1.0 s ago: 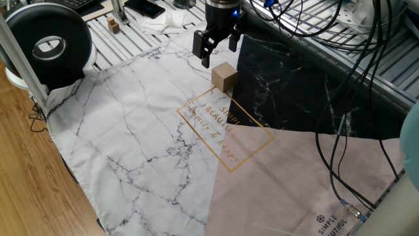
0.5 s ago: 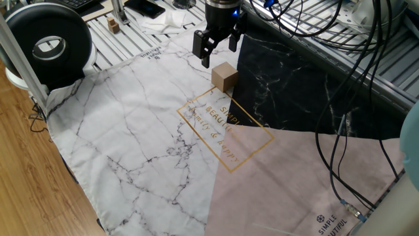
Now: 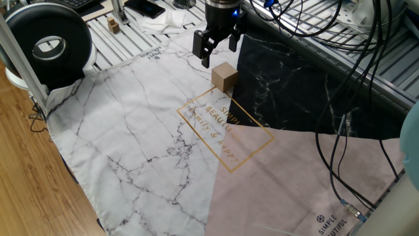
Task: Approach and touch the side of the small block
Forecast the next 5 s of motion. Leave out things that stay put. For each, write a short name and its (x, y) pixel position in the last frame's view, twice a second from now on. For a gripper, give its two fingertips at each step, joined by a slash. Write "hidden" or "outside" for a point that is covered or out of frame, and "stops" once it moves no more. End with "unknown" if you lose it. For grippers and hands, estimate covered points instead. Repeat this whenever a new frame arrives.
gripper: (207, 65)/(231, 51) (216, 58)/(217, 58) (208, 42)/(208, 42) (215, 50)/(216, 50) (225, 57)/(225, 57) (227, 60)/(227, 59) (228, 62)/(228, 61) (227, 67)/(228, 66) (231, 75)/(231, 75) (234, 82)/(234, 81) (234, 78)/(235, 78)

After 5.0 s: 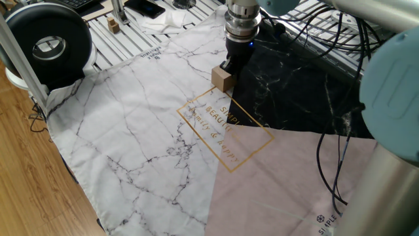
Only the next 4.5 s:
gripper: (234, 78)/(234, 78) (232, 78)/(232, 78) (229, 78)/(229, 78) (229, 76)/(229, 76) (228, 73)/(228, 73) (229, 72)/(229, 71) (230, 71)/(230, 71) (230, 71)/(231, 71) (230, 71)/(231, 71) (231, 82)/(231, 81)

